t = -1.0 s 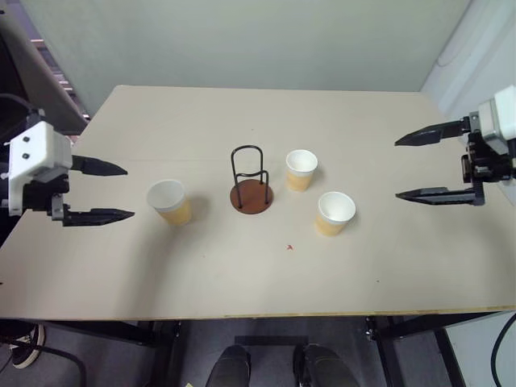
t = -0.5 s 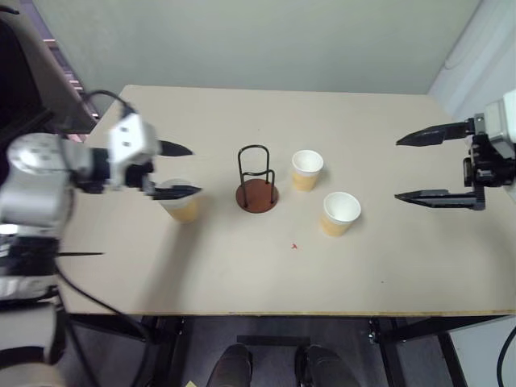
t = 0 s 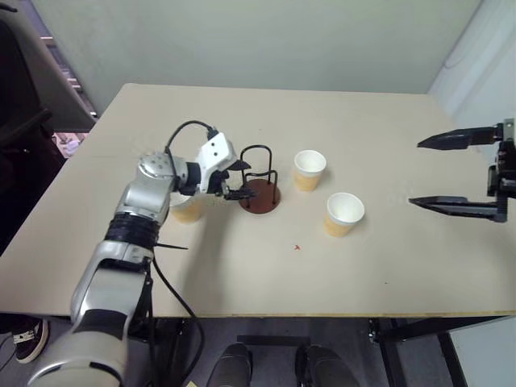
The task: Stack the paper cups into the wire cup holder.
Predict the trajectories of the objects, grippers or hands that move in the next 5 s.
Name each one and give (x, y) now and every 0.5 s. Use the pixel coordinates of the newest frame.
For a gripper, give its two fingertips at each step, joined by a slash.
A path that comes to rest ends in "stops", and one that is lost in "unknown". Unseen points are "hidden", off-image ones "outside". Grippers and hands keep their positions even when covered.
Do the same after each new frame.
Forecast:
wire cup holder with wooden base: (259, 185) (263, 180) (285, 211) (298, 236) (297, 239) (293, 239) (291, 239) (290, 239) (287, 240) (285, 238) (282, 237)
yellow paper cup: (343, 214) (350, 215) (352, 216) (349, 215) (349, 216) (345, 215) (343, 216) (342, 196) (317, 191) (290, 231) (284, 229)
yellow paper cup: (309, 170) (314, 171) (316, 171) (314, 172) (313, 172) (309, 172) (307, 171) (306, 171) (303, 170) (301, 170) (297, 168)
yellow paper cup: (182, 201) (186, 202) (188, 202) (186, 202) (182, 204) (178, 206) (177, 207) (175, 208) (171, 209) (170, 208) (165, 208)
left gripper: (252, 167)/(258, 193) (272, 174)/(272, 181) (292, 212)/(291, 217) (306, 234)/(305, 244) (294, 220)/(300, 251) (261, 192)/(269, 231) (242, 175)/(252, 215) (225, 163)/(237, 202) (218, 162)/(229, 200) (214, 161)/(227, 198) (205, 148)/(225, 182)
right gripper: (417, 146)/(409, 200) (425, 144)/(414, 198) (412, 161)/(402, 214) (381, 200)/(377, 252) (375, 201)/(372, 249) (348, 209)/(347, 249) (340, 219)/(337, 234) (343, 201)/(335, 212) (325, 190)/(317, 208) (303, 187)/(305, 225) (303, 149)/(296, 179)

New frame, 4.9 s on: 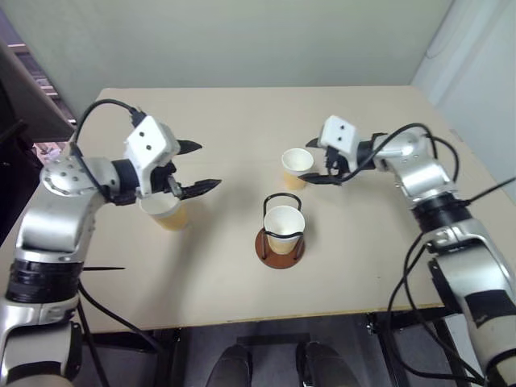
yellow paper cup: (297, 168) (300, 165) (302, 160) (302, 183) (294, 196) (282, 218) (279, 223) (279, 224) (281, 224) (284, 224) (287, 225)
yellow paper cup: (164, 208) (167, 208) (166, 207) (163, 207) (163, 209) (163, 208) (163, 207) (165, 206) (194, 198) (256, 189) (286, 196)
left gripper: (202, 146)/(222, 181) (214, 154)/(234, 186) (209, 158)/(225, 193) (195, 186)/(198, 226) (190, 196)/(193, 236) (177, 192)/(181, 231) (171, 199)/(175, 235) (169, 207)/(173, 225) (192, 202)/(197, 211) (248, 193)/(252, 204) (259, 198)/(262, 214)
right gripper: (305, 146)/(298, 177) (297, 159)/(292, 183) (302, 164)/(292, 173) (312, 186)/(296, 202) (304, 194)/(293, 214) (292, 185)/(296, 228) (317, 163)/(321, 211) (336, 155)/(338, 206) (349, 157)/(351, 214) (370, 156)/(367, 215) (388, 163)/(380, 220)

